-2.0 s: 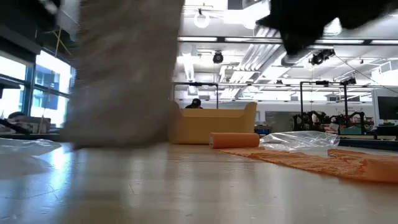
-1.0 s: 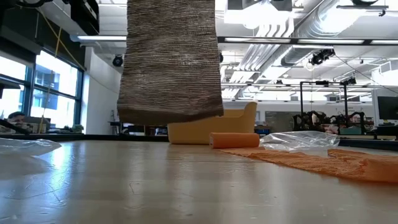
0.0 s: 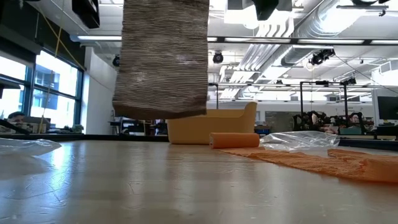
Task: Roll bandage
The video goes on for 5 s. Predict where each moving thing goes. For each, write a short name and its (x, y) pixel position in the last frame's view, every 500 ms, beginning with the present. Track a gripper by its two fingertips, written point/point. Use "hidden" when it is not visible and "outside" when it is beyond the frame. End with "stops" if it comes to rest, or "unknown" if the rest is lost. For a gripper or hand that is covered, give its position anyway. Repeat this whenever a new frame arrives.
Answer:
brown elastic bandage: (163, 56) (178, 61) (172, 37) (174, 30) (172, 34) (153, 45) (131, 56) (129, 55) (141, 58) (206, 47) (173, 49)
robot's left gripper: outside outside (125, 0)/outside (143, 22)/outside (171, 21)/(169, 6) (147, 63)/(147, 63) (105, 61)/(105, 61) (116, 91)/(111, 83) (113, 85)/(105, 81) (125, 53)/(109, 39) outside

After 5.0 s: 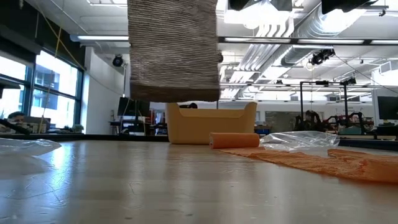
brown elastic bandage: (173, 49) (174, 48) (176, 48) (180, 49) (180, 50) (177, 53) (162, 78) (155, 118) (151, 126) (191, 134) (244, 126)
robot's left gripper: outside outside outside outside outside outside outside (134, 91)/(135, 90) (135, 103)/(135, 102) (126, 91)/(127, 90) (113, 96)/(113, 95)
robot's right gripper: outside outside outside outside outside outside outside/(245, 15) (214, 109)/(202, 113) (191, 169)/(185, 167) (247, 175)/(246, 175) outside

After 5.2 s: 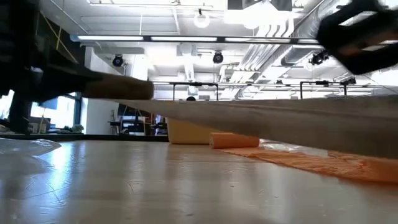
brown elastic bandage: (261, 117) (256, 80) (262, 43) (255, 35) (190, 38) (157, 46) (132, 34) (143, 26) (162, 20) (175, 14) (161, 6)
robot's left gripper: (101, 80)/(101, 79) (110, 27)/(110, 25) outside outside (126, 52)/(127, 51) (131, 63)/(131, 62) (82, 2)/outside outside outside outside outside
robot's right gripper: outside outside outside outside outside outside (139, 66)/(139, 67) (172, 77)/(171, 80) (177, 60)/(176, 67) (185, 43)/(184, 51) outside

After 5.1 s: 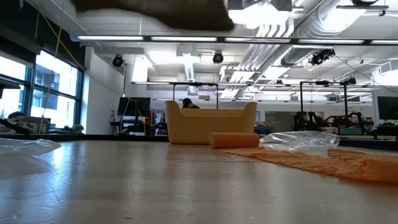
brown elastic bandage: (159, 5) (192, 3) (192, 9) (184, 21) (177, 33) (171, 37) (167, 27) (162, 19) (153, 18) (122, 23) (123, 37)
robot's left gripper: outside outside outside outside outside outside outside (136, 17)/outside (146, 21)/(146, 15) (89, 41)/(89, 41) outside

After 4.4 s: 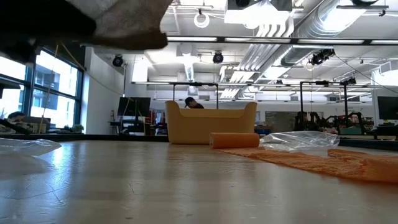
brown elastic bandage: (121, 20) (122, 34) (124, 49) (127, 56) (109, 26) (96, 4) hidden hidden hidden hidden hidden
robot's left gripper: (96, 28)/(96, 28) outside outside (105, 12)/(105, 11) (100, 52)/(104, 27) (93, 19)/outside outside outside outside outside outside
robot's right gripper: outside outside (189, 32)/(189, 32) (176, 42)/(176, 42) outside outside outside outside outside outside outside

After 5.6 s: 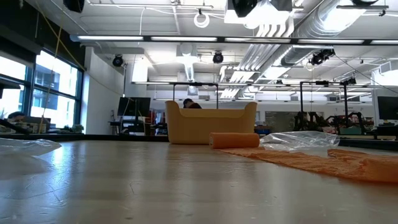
brown elastic bandage: hidden (151, 21) (134, 73) (136, 116) (139, 124) (135, 113) (129, 100) (144, 12) (127, 84) (140, 85) (169, 81)
robot's left gripper: outside outside (112, 59)/(111, 58) (113, 106)/(112, 105) (107, 121)/(105, 119) (94, 142)/(82, 135) (89, 150)/(73, 147) (90, 168)/(79, 169) (45, 172)/(35, 172) (18, 126)/(4, 120) (70, 86)/(66, 81)
robot's right gripper: outside (246, 8)/(237, 23) (178, 16)/(174, 37) (145, 104)/(146, 111) (147, 105)/(147, 106) (160, 97)/(160, 97) (126, 6)/(126, 6) outside (134, 22)/(134, 22) (147, 8)/(147, 8) (182, 5)/(182, 5)

